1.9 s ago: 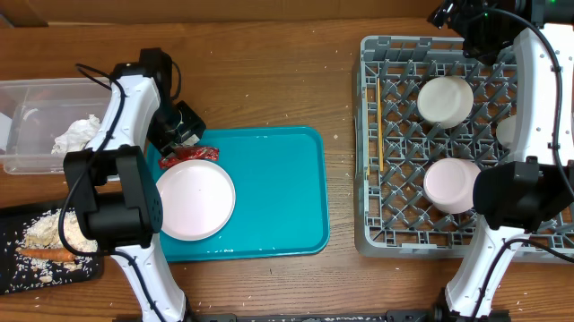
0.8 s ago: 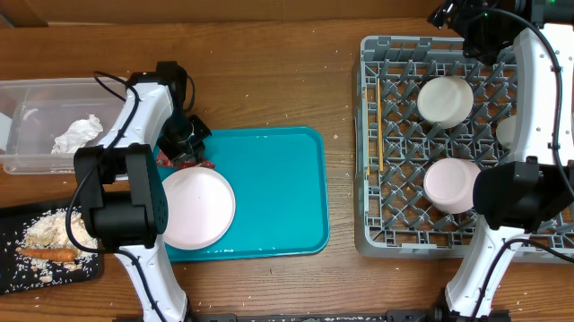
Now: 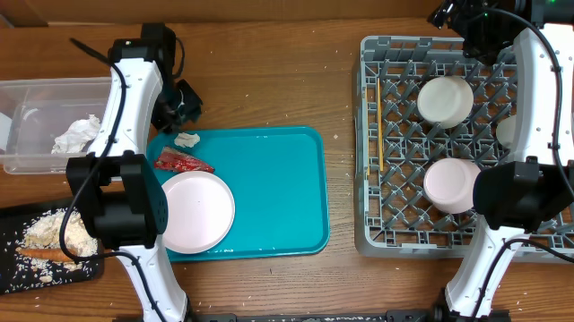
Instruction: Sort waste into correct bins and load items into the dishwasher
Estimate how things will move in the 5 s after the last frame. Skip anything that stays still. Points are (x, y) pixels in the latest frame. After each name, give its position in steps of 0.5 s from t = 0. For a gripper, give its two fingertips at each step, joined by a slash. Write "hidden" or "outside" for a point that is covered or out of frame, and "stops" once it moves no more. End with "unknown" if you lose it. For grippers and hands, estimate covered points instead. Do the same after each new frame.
small crumpled white tissue: (187, 140) (187, 141) (187, 143) (187, 135) (187, 129) hidden (121, 153) hidden hidden hidden hidden
robot's left gripper: (178, 131)/(192, 120) (169, 134)/(191, 125) (178, 143)/(198, 138) (189, 141)/(189, 141) (175, 81)/(175, 81) (57, 78)/(87, 62) (86, 113)/(121, 82) (157, 119)/(196, 95) (165, 150)/(196, 122) (177, 167)/(200, 143) (181, 168)/(198, 149)

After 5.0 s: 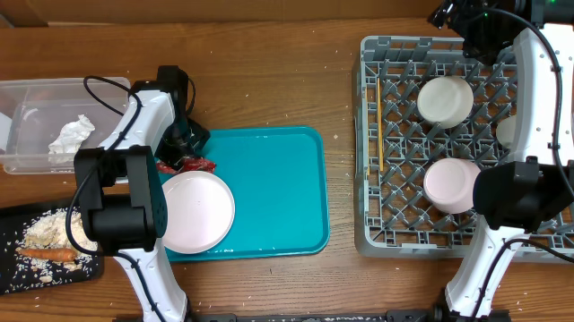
red wrapper: (186, 165) (187, 165) (182, 111) (86, 112) (76, 117) (67, 122) (59, 126) stops
robot's left gripper: (181, 168)/(198, 149) (189, 162)/(189, 162) (174, 100)/(174, 100) (62, 105)/(78, 78) (63, 148)/(86, 108) (39, 163)/(53, 120) (25, 170)/(43, 127) stops
robot's right gripper: (429, 19)/(464, 45) (429, 19)/(464, 45) (429, 19)/(464, 45) (429, 19)/(464, 45) (429, 19)/(464, 45) (429, 19)/(464, 45) (393, 22)/(414, 53) (260, 116)/(304, 116) (211, 180)/(243, 166) (221, 196)/(239, 188) (220, 206)/(232, 200)

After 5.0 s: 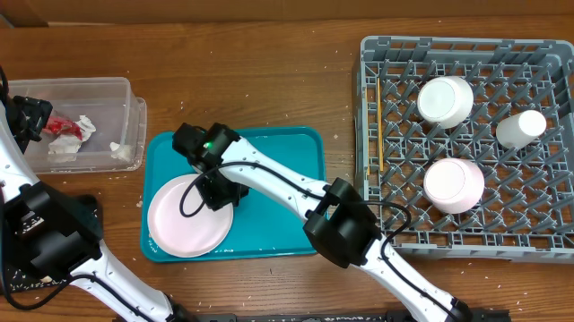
pink plate: (190, 216) (197, 217) (259, 107) (328, 88) (397, 69) (423, 61) (423, 56) (420, 62) (414, 74) stops
robot's right gripper: (220, 206)/(232, 200) (238, 202)/(238, 202) (306, 102)/(306, 102) (433, 49)/(434, 49) (468, 63)/(468, 63) (465, 61)/(465, 62) (465, 59)/(465, 59) (462, 67)/(462, 67) (430, 73)/(447, 72) (408, 55)/(463, 65) (451, 78)/(517, 96)

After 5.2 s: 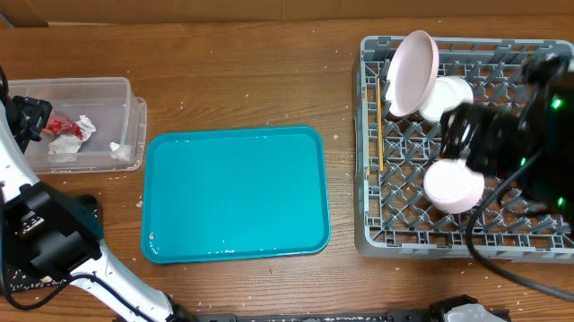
robot's right gripper: (442, 119)/(505, 133) (430, 138)/(490, 149) (437, 145)/(499, 152) (420, 129)/(472, 130) (411, 157)/(455, 148) (413, 177)/(456, 167) (416, 175)/(458, 172) (410, 180)/(451, 180) stops

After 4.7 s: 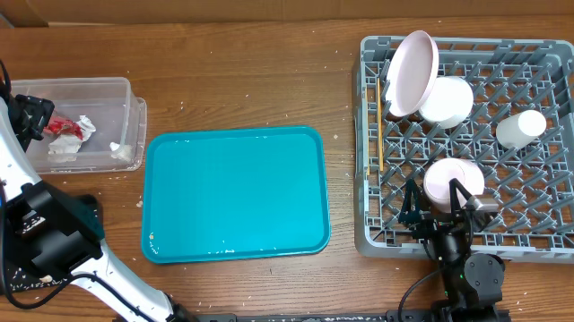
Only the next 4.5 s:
robot's left gripper: (24, 169)/(43, 127) (34, 157)/(60, 113) (115, 174)/(146, 134) (122, 178)/(166, 158) (125, 185)/(169, 173) (149, 190)/(196, 185) stops

